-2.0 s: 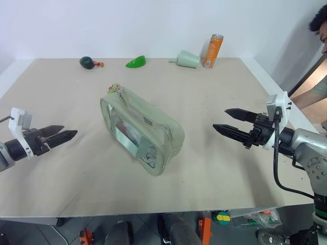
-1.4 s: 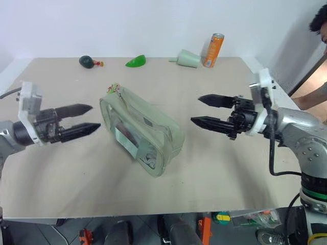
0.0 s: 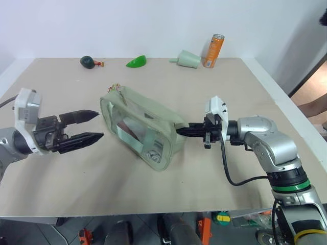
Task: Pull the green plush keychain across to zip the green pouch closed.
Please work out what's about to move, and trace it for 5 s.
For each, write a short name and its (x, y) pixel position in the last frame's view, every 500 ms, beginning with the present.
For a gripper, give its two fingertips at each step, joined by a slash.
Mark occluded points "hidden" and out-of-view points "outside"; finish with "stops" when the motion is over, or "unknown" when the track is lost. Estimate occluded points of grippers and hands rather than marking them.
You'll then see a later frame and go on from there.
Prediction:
green zippered pouch: (143, 127) (166, 103) (158, 124) (150, 128) (159, 131) (155, 125) (154, 127) (159, 129) stops
green plush keychain: (114, 90) (135, 67) (122, 96) (108, 105) (113, 109) (103, 119) (108, 110) (113, 110) stops
left gripper: (99, 113)/(104, 134) (96, 115)/(101, 132) (93, 117)/(99, 134) (95, 117)/(99, 133) (96, 117)/(99, 133) (101, 118)/(105, 134) (101, 118)/(105, 134) (103, 118)/(107, 134) (103, 118)/(107, 134) (102, 119)/(106, 135) (96, 116)/(98, 134)
right gripper: (179, 127)/(176, 131) (199, 95)/(197, 99) (193, 105)/(190, 108) (182, 106)/(179, 110) (194, 110)/(198, 117) (191, 97)/(195, 104) (197, 106)/(195, 111) (194, 103)/(195, 111) (194, 94)/(193, 111) (231, 71)/(224, 93) (209, 113)/(210, 136)

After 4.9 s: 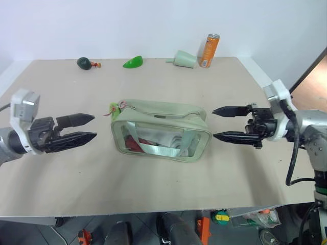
green plush keychain: (115, 111) (115, 111) (115, 111) (115, 111) (115, 111) (116, 111) (115, 108) (128, 97) (143, 101) (143, 105) (142, 105)
left gripper: (95, 117)/(97, 134) (101, 111)/(102, 132) (99, 108)/(104, 124) (96, 105)/(105, 117) (100, 106)/(111, 112) (106, 109)/(115, 113) (110, 107)/(114, 111) (125, 92)/(127, 96) (137, 89)/(143, 98) (107, 83)/(117, 94) (109, 115)/(115, 129)
right gripper: (212, 112)/(213, 135) (200, 114)/(200, 138) (201, 121)/(199, 136) (202, 128)/(198, 135) (201, 129)/(198, 134) (201, 130)/(197, 135) (201, 130)/(197, 135) (200, 130)/(196, 134) stops

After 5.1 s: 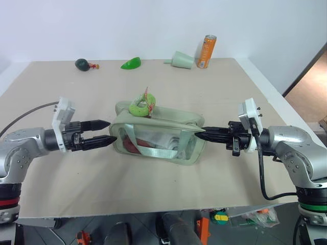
left gripper: (111, 124)/(117, 138) (115, 123)/(119, 126) stops
right gripper: (198, 129)/(194, 134) (198, 128)/(194, 135) (206, 114)/(201, 130) (204, 85)/(199, 110) (163, 78)/(161, 110) (146, 87)/(154, 117) (143, 83)/(150, 113) (139, 85)/(145, 114) (140, 83)/(145, 113) (139, 80)/(144, 112) (138, 79)/(143, 111)

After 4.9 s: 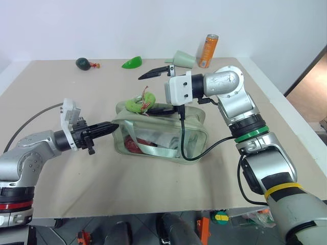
green plush keychain: (141, 103) (141, 103) (141, 103) (141, 103) (142, 103) (142, 103) (137, 99) (136, 98) (146, 108) (153, 112) (154, 114)
right gripper: (138, 79)/(143, 111) (138, 81)/(143, 112) (139, 81)/(144, 112) (146, 88)/(151, 115) (144, 85)/(149, 114) (148, 86)/(151, 112) (145, 91)/(146, 99) (145, 91)/(146, 95) (156, 106)/(156, 111) (162, 113)/(162, 118) (159, 109)/(161, 124)

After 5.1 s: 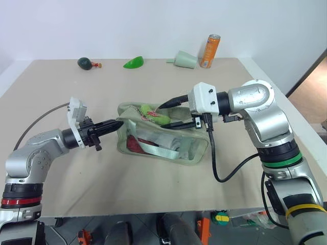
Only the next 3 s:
green plush keychain: (154, 115) (155, 114) (150, 113) (165, 107) (213, 89) (226, 135) (208, 139)
right gripper: (158, 108)/(160, 126) (160, 102)/(163, 125) (157, 112)/(158, 121) (174, 104)/(175, 109) (224, 86)/(225, 91) (231, 136)/(232, 139) (209, 138)/(206, 142)

